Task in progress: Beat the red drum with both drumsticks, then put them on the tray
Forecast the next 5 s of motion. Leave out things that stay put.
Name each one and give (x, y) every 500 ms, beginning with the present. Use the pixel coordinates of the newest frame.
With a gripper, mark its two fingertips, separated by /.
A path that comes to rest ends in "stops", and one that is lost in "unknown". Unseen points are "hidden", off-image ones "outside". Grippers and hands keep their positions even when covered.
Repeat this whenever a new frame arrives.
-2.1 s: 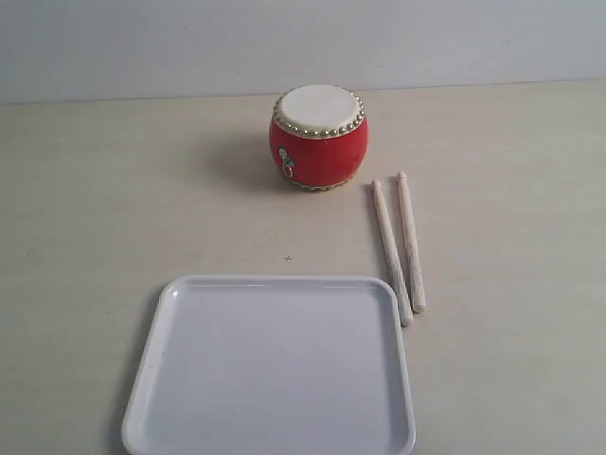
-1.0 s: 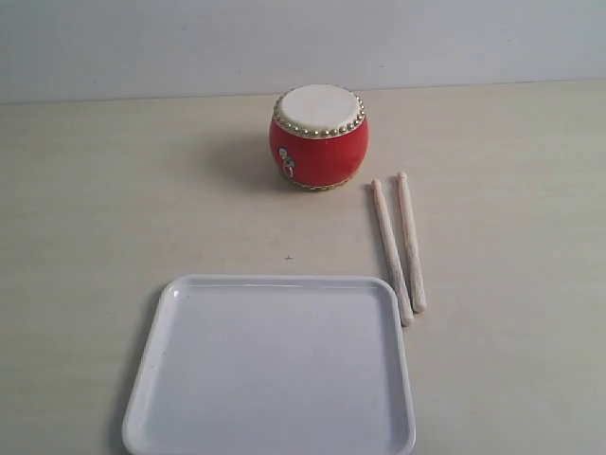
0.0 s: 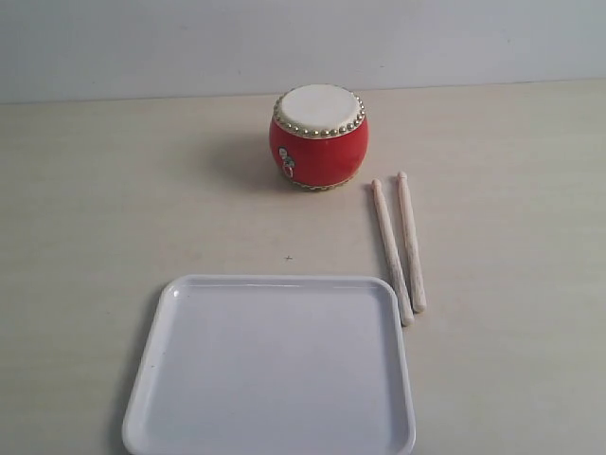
robot's left gripper: outside outside outside outside (12, 209)/(13, 209) (23, 207)/(23, 207) (25, 205)/(26, 205) (27, 204)/(28, 204) stops
robot's right gripper: outside outside outside (497, 126)/(498, 126) (435, 205)/(445, 204) (400, 222)/(424, 222) (406, 235)/(430, 234) (401, 233)/(425, 233) (401, 242)/(424, 242) (404, 246)/(427, 245) (398, 256)/(421, 257)

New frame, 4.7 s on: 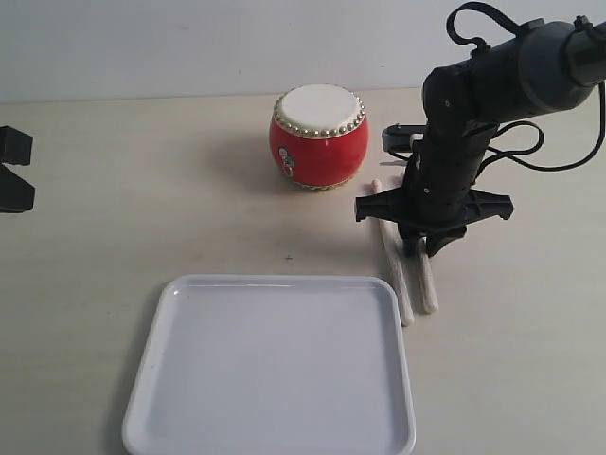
wooden drumstick: (420, 245) (415, 246) (443, 224) (558, 131) (592, 84) (600, 59) (599, 53) (597, 50) (597, 46) stops
robot's left gripper: (30, 203)/(30, 203) (30, 203)/(31, 203) (30, 215)/(30, 215) (119, 215)/(119, 215) (338, 227)/(339, 227) (417, 221)/(417, 221) (392, 279)/(418, 278) (386, 257)/(421, 257) (379, 271)/(413, 272) (375, 260)/(409, 260) (377, 260)/(410, 259)
robot's right gripper: (403, 251)/(427, 251) (402, 256)/(421, 257) (418, 241)/(434, 241) (552, 153)/(574, 149) outside outside outside outside outside outside outside

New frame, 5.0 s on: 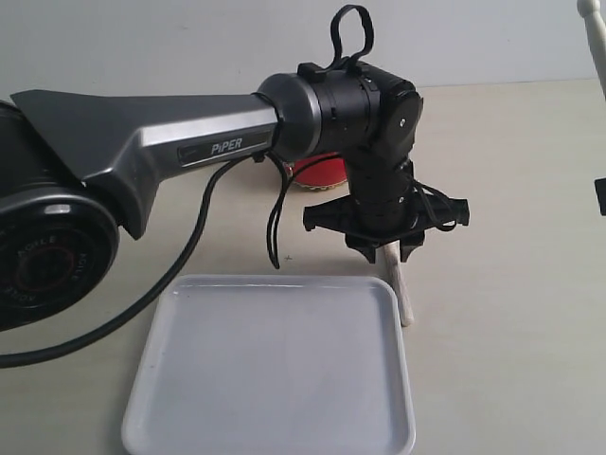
wooden drumstick: (596, 43) (596, 39) (598, 32) (583, 61) (502, 95) (447, 116) (428, 142) (398, 133) (380, 92) stops
wooden drumstick: (392, 253) (391, 252) (391, 234) (251, 134) (137, 149) (180, 160) (226, 133) (231, 129) (234, 139) (219, 126) (221, 135)
white tray: (271, 366) (256, 367) (244, 369) stops
robot's left gripper: (377, 260)/(410, 259) (383, 268)/(416, 267) (389, 269)/(405, 269) (238, 123)/(256, 125) (84, 172)/(99, 175) (146, 157)/(159, 159) (227, 137)/(240, 141) (215, 147)/(227, 151) (216, 144)/(228, 148) (211, 204)/(221, 209) (163, 110)/(176, 115)
robot's right gripper: outside outside outside (603, 68)/outside (465, 123)/(484, 118) (442, 114)/(461, 110) (422, 157)/(437, 151) (398, 120)/(413, 115) (375, 165)/(389, 160) (384, 67)/(400, 62) (357, 180)/(370, 176)

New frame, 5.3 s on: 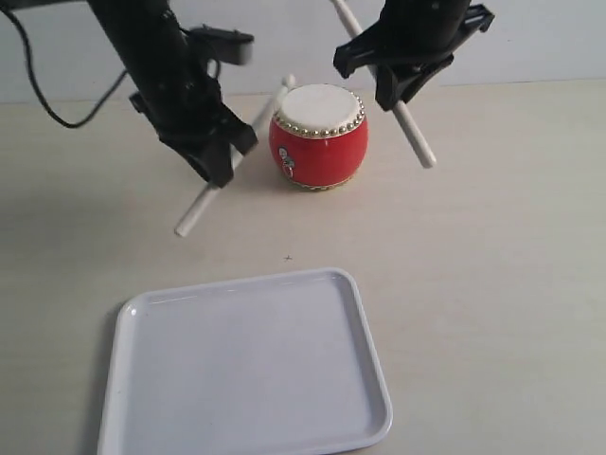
wooden drumstick: (382, 78) (372, 104) (366, 146) (400, 63) (391, 124) (387, 149) (382, 173) (381, 172) (395, 70) (381, 178) (341, 207)
wooden drumstick: (235, 156) (232, 118) (199, 78) (243, 137) (237, 107) (222, 85) (206, 64) (195, 56) (200, 97) (102, 225) (66, 264)
robot's left gripper: (218, 178)/(230, 183) (227, 175)/(238, 180) (179, 96)/(192, 100) (241, 181)/(252, 185) (200, 95)/(212, 98) (255, 213)/(266, 217) (228, 137)/(239, 141) (184, 89)/(197, 92) (184, 131)/(197, 135) (88, 274)/(102, 279) (65, 298)/(81, 303)
robot's right gripper: (380, 103)/(395, 99) (384, 102)/(398, 97) (354, 179)/(368, 175) (396, 60)/(412, 54) (378, 181)/(392, 176) (395, 102)/(409, 96) (392, 122)/(406, 117) (379, 203)/(391, 198) (388, 93)/(403, 87) (380, 215)/(393, 205) (352, 245)/(362, 230)

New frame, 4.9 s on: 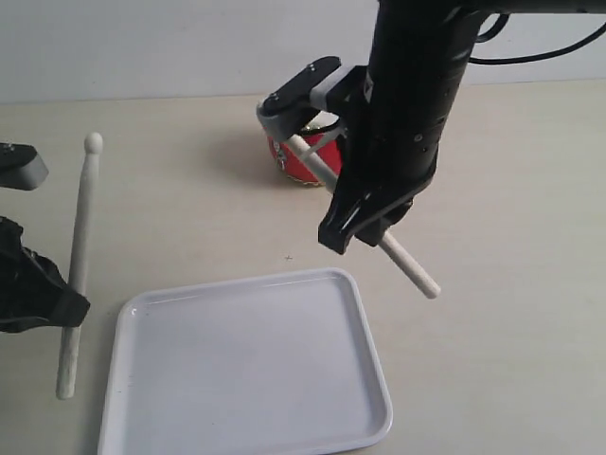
wooden drumstick: (354, 202) (288, 226) (261, 323) (242, 327) (242, 336) (242, 344) (242, 352) (242, 358) (242, 365) stops
wooden drumstick: (80, 265) (9, 256) (9, 256) (9, 251) (11, 247) (12, 243) (18, 239) (28, 235) (38, 230) (41, 204) (33, 125)
robot's left gripper: (69, 312)/(84, 317) (2, 243)/(19, 244) outside/(11, 225) outside/(9, 217) outside/(9, 217) outside/(9, 214) (12, 214)/(30, 212) (73, 258)/(80, 242) (21, 233)/(21, 213) (27, 234)/(28, 216) (3, 108)/(9, 91)
robot's right gripper: (358, 241)/(369, 227) (317, 262)/(323, 243) (301, 337)/(299, 317) (282, 343)/(281, 323) (285, 362)/(284, 342) (286, 368)/(285, 340) (302, 299)/(308, 283) (357, 279)/(366, 264) (305, 280)/(315, 264) (163, 311)/(207, 235) (126, 213)/(185, 149)

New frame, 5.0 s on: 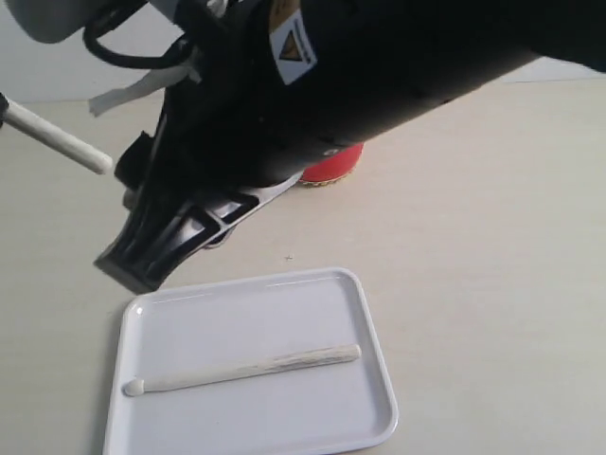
wooden drumstick: (33, 125) (21, 118) (151, 133) (233, 215) (207, 196) (230, 253) (235, 275) (240, 297) (240, 306) stops
robot's left gripper: (3, 108)/(9, 91) (8, 101)/(27, 99) (160, 183)/(180, 177) (270, 258)/(282, 241) (272, 214)/(273, 195) (297, 264)/(297, 243) (304, 308)/(304, 288) (304, 310)/(304, 290) (305, 319)/(305, 299) (304, 335)/(305, 285) (305, 334)/(306, 279)
robot's right gripper: (126, 213)/(185, 149) (237, 119)/(288, 62) (292, 135)/(340, 81) (372, 125)/(421, 70) (382, 167)/(426, 112) (392, 174)/(436, 119) (411, 171)/(454, 116) (412, 171)/(455, 115) (421, 175)/(464, 119) (423, 177)/(465, 120) (436, 165)/(471, 115)

